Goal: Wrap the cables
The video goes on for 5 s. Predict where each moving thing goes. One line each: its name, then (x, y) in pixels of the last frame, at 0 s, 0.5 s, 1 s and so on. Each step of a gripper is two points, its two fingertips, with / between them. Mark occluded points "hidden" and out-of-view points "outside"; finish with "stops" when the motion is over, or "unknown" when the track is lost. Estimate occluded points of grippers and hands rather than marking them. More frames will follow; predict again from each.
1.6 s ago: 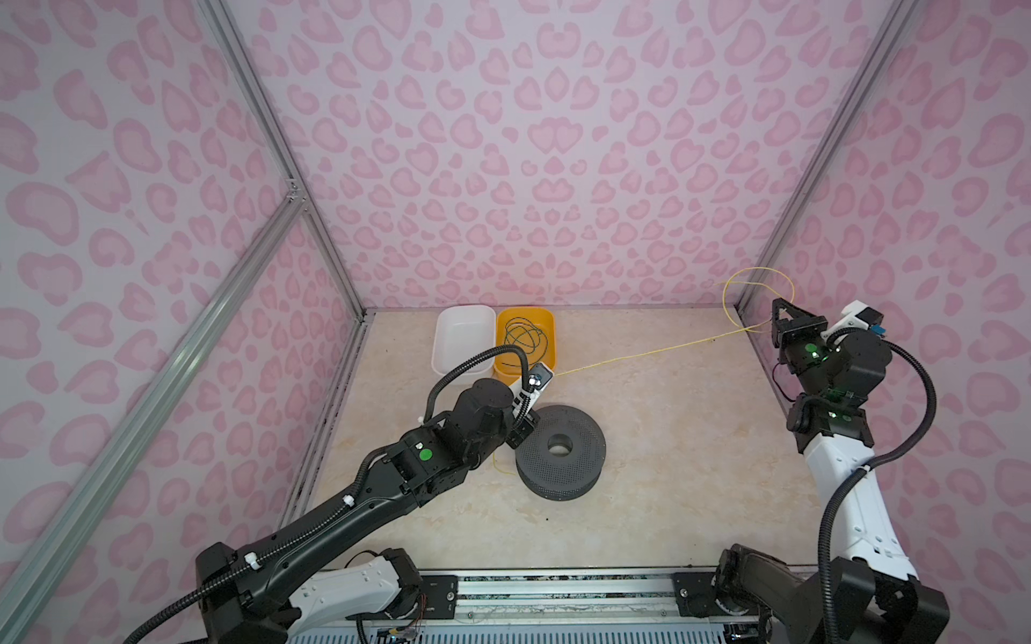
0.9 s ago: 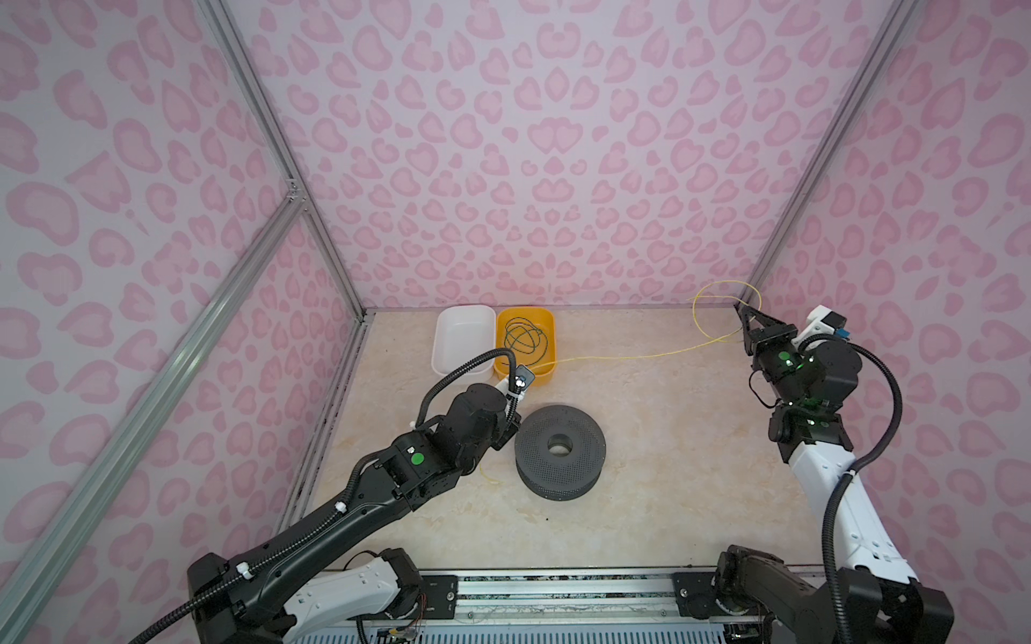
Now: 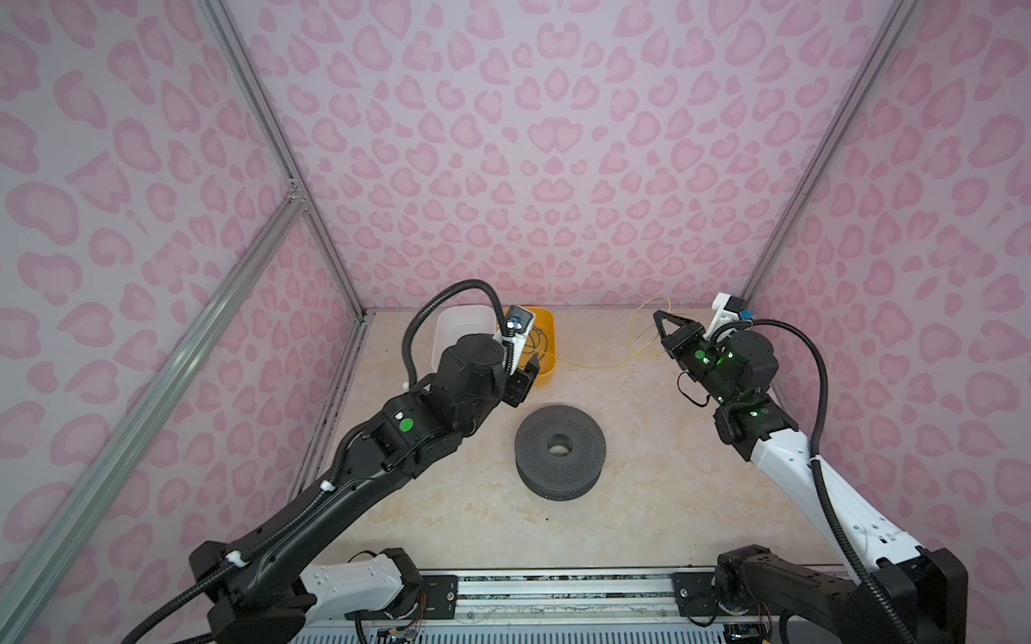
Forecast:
yellow cable: (557, 356) (563, 375) (563, 390) (561, 391) (561, 392) (566, 394) (567, 392) (580, 385) (602, 359) (613, 354) (619, 370)
robot's left gripper: (505, 337)/(536, 355) (607, 346)/(626, 367) (624, 356)/(636, 371) (628, 360)/(635, 369) (625, 369)/(626, 370) (615, 369)/(616, 370) (616, 368)/(617, 369) (611, 369)/(612, 370) (587, 388)/(587, 389) (555, 397)/(555, 398) (559, 402)/(559, 403)
robot's right gripper: (656, 313)/(656, 314) (634, 325)/(634, 325) (633, 329)/(634, 329) (631, 332)/(631, 332) (632, 328)/(637, 336) (682, 326)/(689, 338) (647, 342)/(648, 347) (668, 329)/(668, 329) (735, 305)/(735, 306) (786, 289)/(786, 290) (794, 284)/(793, 284)

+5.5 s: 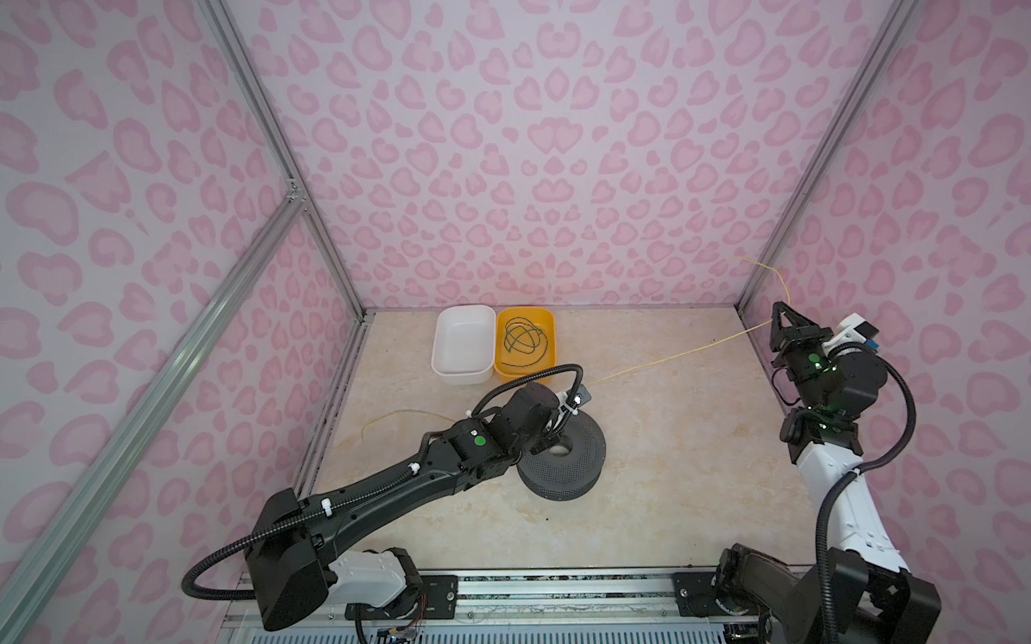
yellow cable: (612, 375) (606, 361) (586, 312) (584, 351) (565, 364) (540, 363) (533, 376) (525, 388) (512, 396) (503, 404) (505, 408)
robot's left gripper: (548, 405)/(549, 406) (541, 402)/(544, 406) (517, 371)/(538, 399) (601, 345)/(619, 376) (670, 347)/(684, 376) (673, 354)/(677, 362) (660, 371)/(661, 372) (648, 384)/(648, 385) (628, 399)/(629, 400) (598, 407)/(598, 409) (593, 411)/(593, 412)
robot's right gripper: (780, 304)/(780, 304) (785, 300)/(785, 301) (771, 302)/(771, 303) (737, 307)/(736, 307) (703, 319)/(703, 319) (690, 325)/(690, 326) (678, 339)/(678, 340) (682, 339)/(686, 349) (670, 313)/(688, 317) (614, 347)/(637, 337) (611, 349)/(622, 343)

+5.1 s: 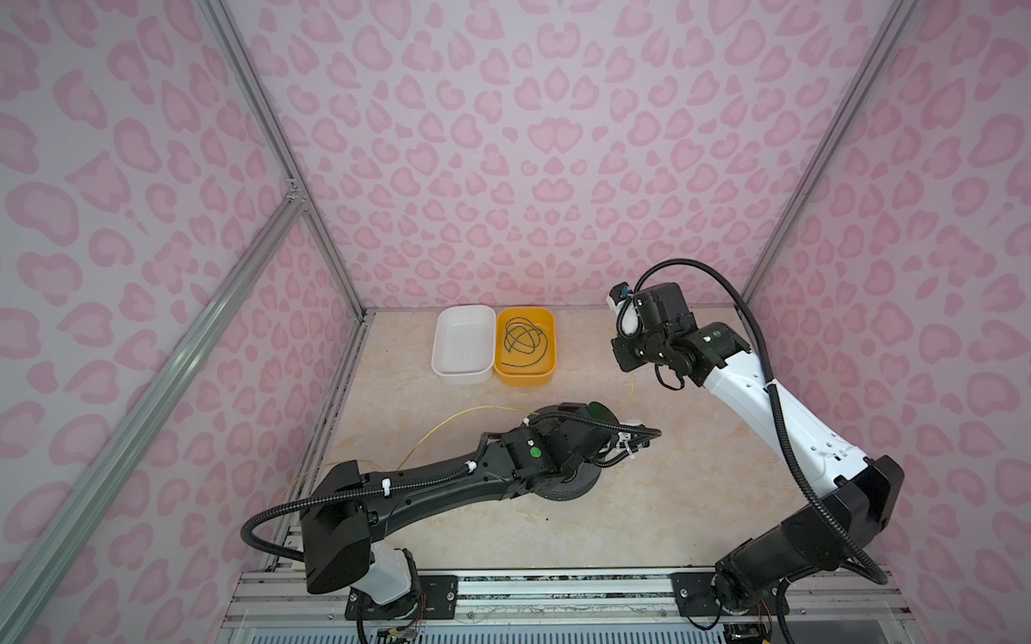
yellow cable: (506, 409) (519, 422) (527, 423) (535, 424) (538, 427) (534, 432) (527, 436) (515, 441) stops
robot's left gripper: (592, 411)/(592, 412) (586, 408)/(586, 409) (587, 394)/(587, 395) (591, 395)/(592, 396) (592, 397)/(593, 398) (584, 403)/(584, 404) (565, 413)/(566, 414) (568, 407)/(569, 408) (583, 399)/(584, 400) (589, 408)/(589, 409) (593, 409)/(593, 410)
robot's right gripper: (617, 343)/(620, 342) (651, 337)/(652, 337) (669, 325)/(669, 325) (683, 323)/(683, 323) (698, 317)/(698, 318) (720, 304)/(720, 305) (757, 297)/(758, 309) (682, 381)/(688, 390) (665, 387)/(675, 397) (646, 382)/(655, 390) (620, 389)/(628, 396)

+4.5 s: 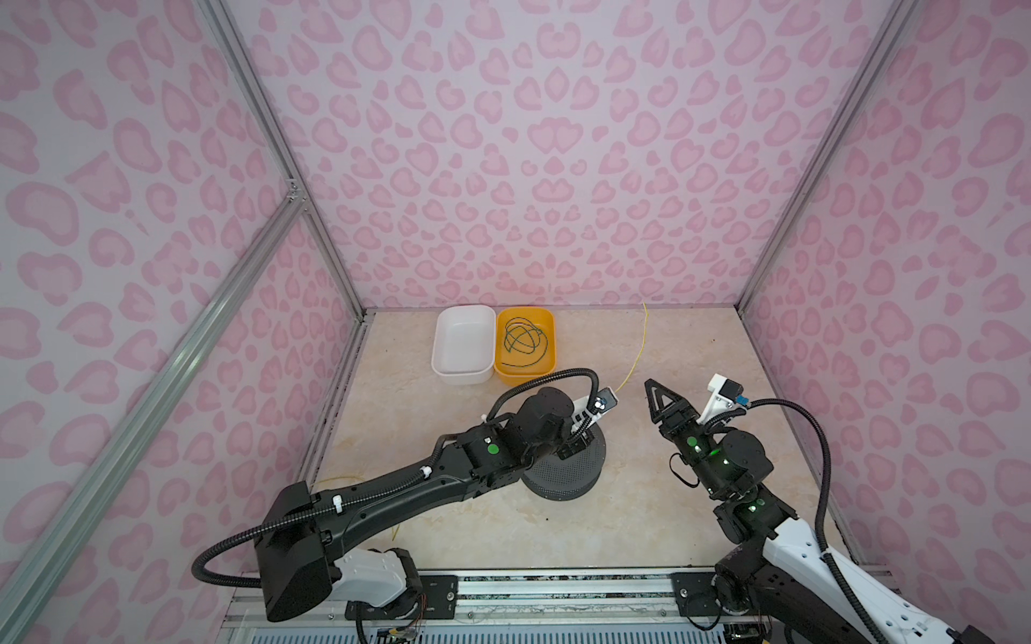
yellow cable: (512, 446) (515, 446) (515, 446) (528, 436) (553, 407) (563, 374) (564, 378) (580, 401) (587, 387) (593, 356) (595, 330)
robot's left gripper: (589, 408)/(589, 409) (593, 409)/(593, 410) (597, 408)/(598, 409) (598, 409)/(599, 410) (569, 384)/(594, 417) (467, 413)/(508, 432) (485, 449)/(486, 450) (520, 445)/(520, 445) (544, 433)/(545, 433) (580, 385)/(581, 385) (581, 362)/(582, 363)
robot's right gripper: (646, 382)/(655, 390) (620, 389)/(628, 396) (621, 387)/(630, 393) (614, 385)/(614, 386) (660, 356)/(660, 356) (665, 339)/(665, 340) (671, 334)/(671, 334) (720, 320)/(720, 320) (719, 314)/(720, 331) (738, 323)/(742, 342) (687, 331)/(696, 343)

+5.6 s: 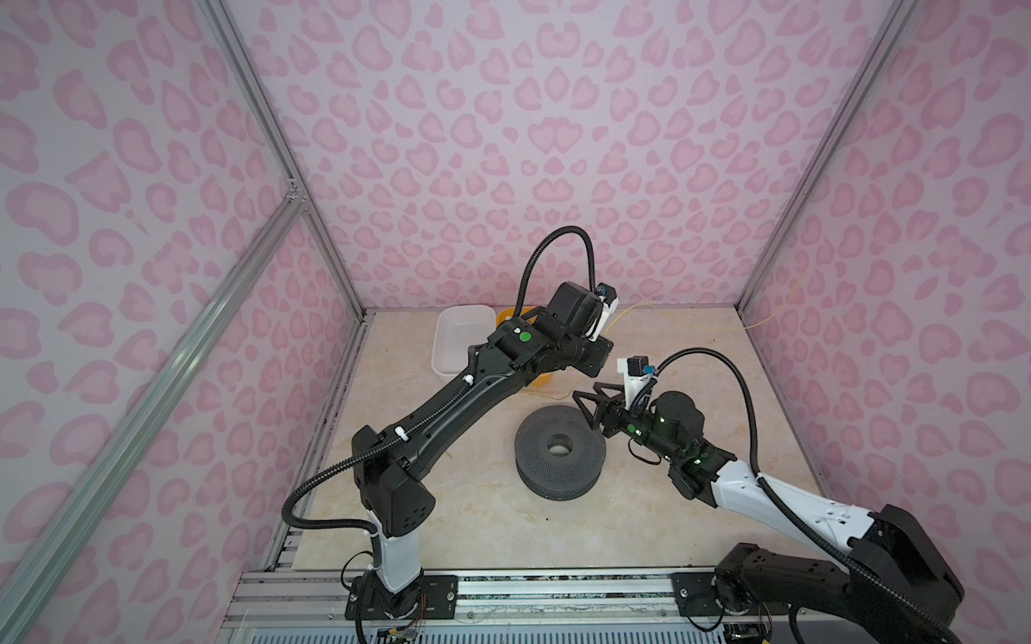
yellow cable: (609, 322) (612, 335) (557, 377) (557, 367) (557, 367) (558, 365) (564, 365) (577, 361) (577, 353) (577, 346) (573, 339)
robot's left gripper: (601, 347)/(602, 348) (599, 345)/(610, 350) (491, 327)/(527, 338) (446, 402)/(482, 402) (465, 412)/(489, 408) (474, 410)/(479, 408) (475, 406)/(476, 406) (476, 410)/(476, 410) (440, 393)/(472, 393) (465, 394)/(494, 404) (493, 401)/(521, 412)
robot's right gripper: (574, 394)/(593, 386) (575, 376)/(576, 376) (617, 365)/(618, 364) (642, 364)/(643, 364) (645, 364)/(645, 364) (646, 364)/(647, 364) (652, 362)/(652, 362) (701, 343)/(702, 343) (707, 338)/(707, 338) (713, 337)/(713, 337) (672, 337)/(672, 338)

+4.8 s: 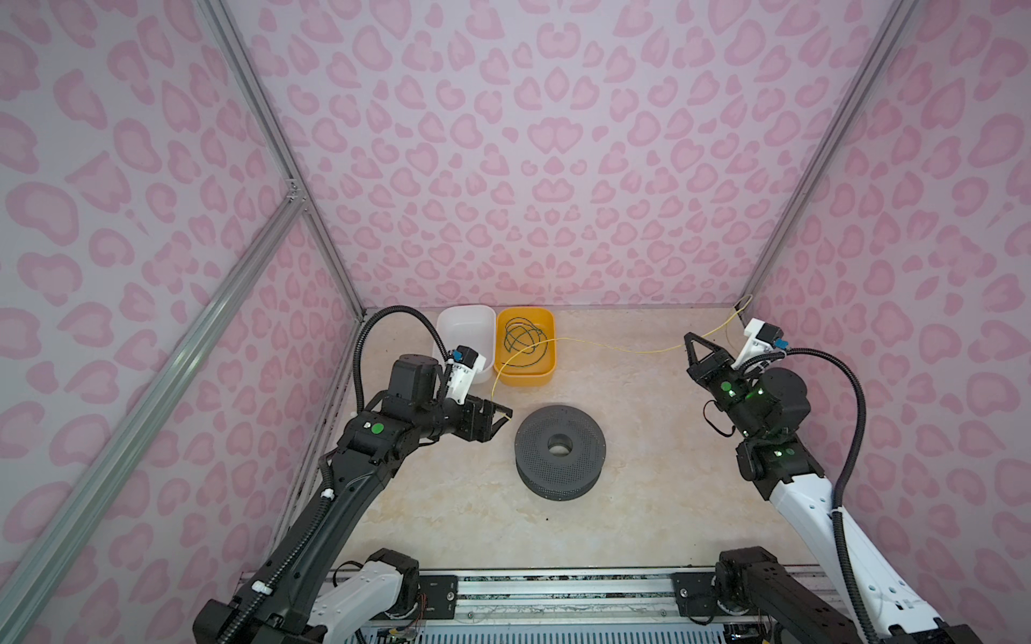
robot's left gripper: (485, 403)/(512, 413) (501, 405)/(528, 417) (457, 377)/(496, 393) (470, 352)/(503, 360) (476, 362)/(497, 367) (483, 365)/(490, 366) (486, 369)/(487, 369) (480, 373)/(481, 373) (485, 366)/(487, 366) (482, 362)/(483, 362) (515, 378)/(516, 378)
robot's right gripper: (687, 335)/(687, 335) (678, 338)/(678, 338) (695, 337)/(695, 338) (687, 352)/(687, 352) (687, 355)/(687, 355) (686, 356)/(686, 357) (677, 354)/(677, 354) (642, 324)/(657, 339) (665, 358)/(679, 379) (657, 379)/(671, 397) (560, 357)/(570, 369)

